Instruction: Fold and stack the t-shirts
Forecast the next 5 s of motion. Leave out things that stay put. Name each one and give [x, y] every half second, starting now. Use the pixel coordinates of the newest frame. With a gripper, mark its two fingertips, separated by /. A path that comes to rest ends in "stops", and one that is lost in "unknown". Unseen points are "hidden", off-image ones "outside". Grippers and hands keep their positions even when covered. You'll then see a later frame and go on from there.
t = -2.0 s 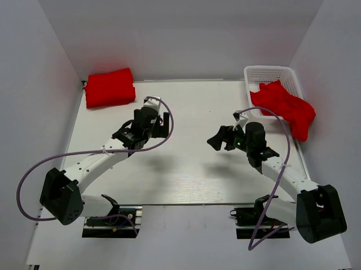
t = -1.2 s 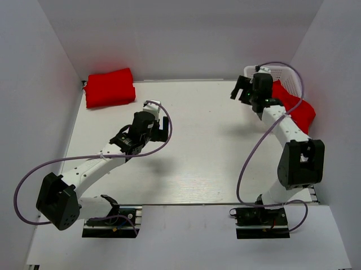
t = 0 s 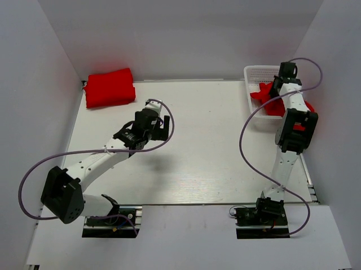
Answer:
red t-shirt: [285, 107] [272, 54] [192, 89] [180, 141] [179, 143] [179, 143] [180, 143] [180, 143] [180, 143] [179, 140] [180, 112]
robot's left gripper: [147, 128]/[166, 131] [144, 125]/[164, 126] [135, 135]/[155, 132] [121, 143]/[142, 136] [126, 161]/[145, 155] [121, 175]/[137, 165] [128, 166]/[133, 162] [131, 163]/[131, 163] [130, 165]/[130, 165] [126, 159]/[126, 159] [103, 105]/[103, 105]
robot's right gripper: [275, 95]/[275, 95] [275, 31]/[275, 31] [218, 53]/[218, 53] [220, 101]/[234, 101] [207, 125]/[221, 121] [202, 140]/[217, 136] [185, 139]/[199, 133] [183, 137]/[196, 132] [185, 136]/[190, 135] [190, 130]/[190, 130] [225, 68]/[225, 68]

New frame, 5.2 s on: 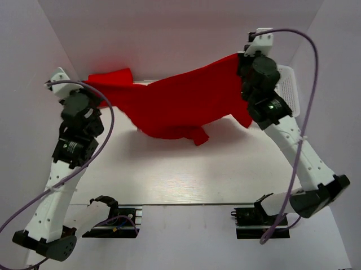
red t-shirt: [180, 101] [163, 94] [174, 134] [178, 146] [173, 138] [174, 138] [174, 141] [177, 144] [177, 146] stops
robot's left gripper: [83, 85]/[83, 85] outside [38, 33]/[38, 33] [131, 70]/[131, 70] [138, 79]/[138, 79] [133, 93]/[133, 93] [134, 113]/[134, 113] [133, 123]/[133, 123] [138, 147]/[139, 147] [133, 148]/[150, 145] [134, 122]/[151, 117]
robot's right gripper: [249, 52]/[249, 52] [339, 44]/[339, 44] [289, 56]/[289, 56] [224, 91]/[224, 91] [217, 86]/[217, 86] [218, 83]/[218, 83] [222, 88]/[222, 88] [226, 91]/[226, 91] [227, 103]/[229, 103] [218, 103]/[233, 101] [202, 96]/[215, 93]

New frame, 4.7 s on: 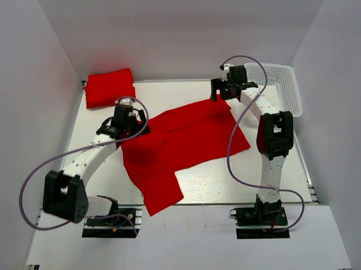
red t-shirt: [177, 147] [177, 147] [175, 147] [174, 147] [172, 145] [168, 139] stops
robot's left gripper: [131, 133]/[149, 128] [133, 127]/[149, 122] [120, 129]/[136, 122] [116, 126]/[125, 121] [119, 128]/[119, 128] [117, 115]/[117, 115] [110, 120]/[122, 113] [96, 119]/[112, 110] [134, 121]/[150, 119] [137, 126]/[152, 125] [142, 128]/[155, 127]
robot's right gripper: [211, 97]/[226, 95] [200, 102]/[213, 101] [200, 103]/[213, 102] [201, 103]/[214, 102] [202, 102]/[215, 101] [202, 99]/[215, 100] [201, 98]/[214, 99] [202, 99]/[216, 97] [208, 118]/[223, 117] stops

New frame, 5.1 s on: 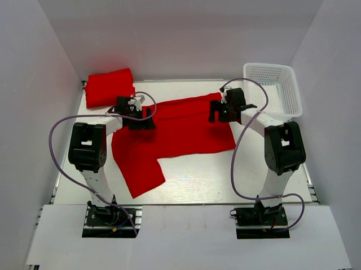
red t-shirt: [166, 137] [166, 137] [166, 137] [166, 137] [166, 136] [174, 135] [180, 125] stops
robot's left gripper: [142, 128]/[156, 128] [147, 131]/[160, 132] [157, 139]/[170, 142] [144, 122]/[162, 123] [136, 121]/[152, 118] [148, 116]/[164, 116] [156, 106]/[171, 106] [142, 110]/[160, 109] [125, 169]/[143, 161] [124, 173]/[139, 166] [129, 172]/[135, 168]
robot's right gripper: [209, 119]/[224, 118] [209, 119]/[224, 118] [209, 119]/[224, 118] [204, 108]/[218, 107] [197, 105]/[211, 104] [212, 109]/[227, 110] [217, 104]/[231, 106] [212, 109]/[228, 108] [223, 135]/[240, 136] stops

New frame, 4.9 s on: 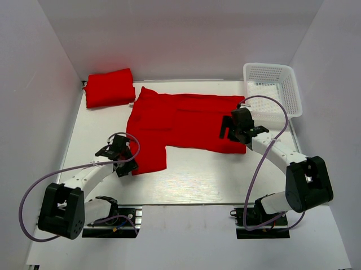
red t-shirt: [180, 125] [180, 125] [180, 125] [180, 125] [182, 123] [184, 119] [185, 114] [186, 113] stops
robot's left gripper: [127, 173]/[136, 168] [135, 169]/[135, 169] [136, 164]/[136, 164] [137, 163]/[137, 163] [141, 144]/[141, 144] [143, 118]/[143, 118] [141, 100]/[141, 100] [140, 95]/[140, 95] [139, 86]/[139, 86] [143, 90]/[143, 90] [143, 89]/[143, 89]
robot's right gripper: [223, 134]/[240, 136] [227, 134]/[244, 138] [234, 142]/[250, 147] [236, 150]/[245, 153] [239, 150]/[239, 150] [238, 135]/[238, 135] [239, 123]/[239, 123] [239, 114]/[239, 114] stops

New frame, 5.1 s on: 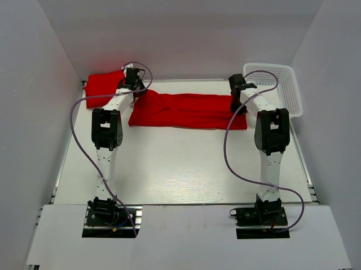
red t-shirt: [186, 110] [186, 110] [186, 111] [187, 110] [188, 113] [186, 126] [183, 128] stops
robot's left gripper: [142, 91]/[144, 90] [138, 93]/[152, 86] [141, 90]/[155, 84] [151, 105]/[165, 101] [158, 94]/[171, 90] [178, 90]/[190, 87] [181, 88]/[193, 86] [168, 56]/[184, 56] [150, 143]/[167, 142] [151, 171]/[168, 170] [163, 175]/[166, 176]
robot's right gripper: [238, 114]/[241, 114] [226, 109]/[242, 112] [214, 107]/[230, 108] [214, 112]/[229, 114] [215, 123]/[230, 125] [172, 168]/[183, 160] [168, 171]/[177, 162] [171, 158]/[183, 148] [202, 164]/[219, 161] [204, 174]/[219, 172] [206, 174]/[210, 174]

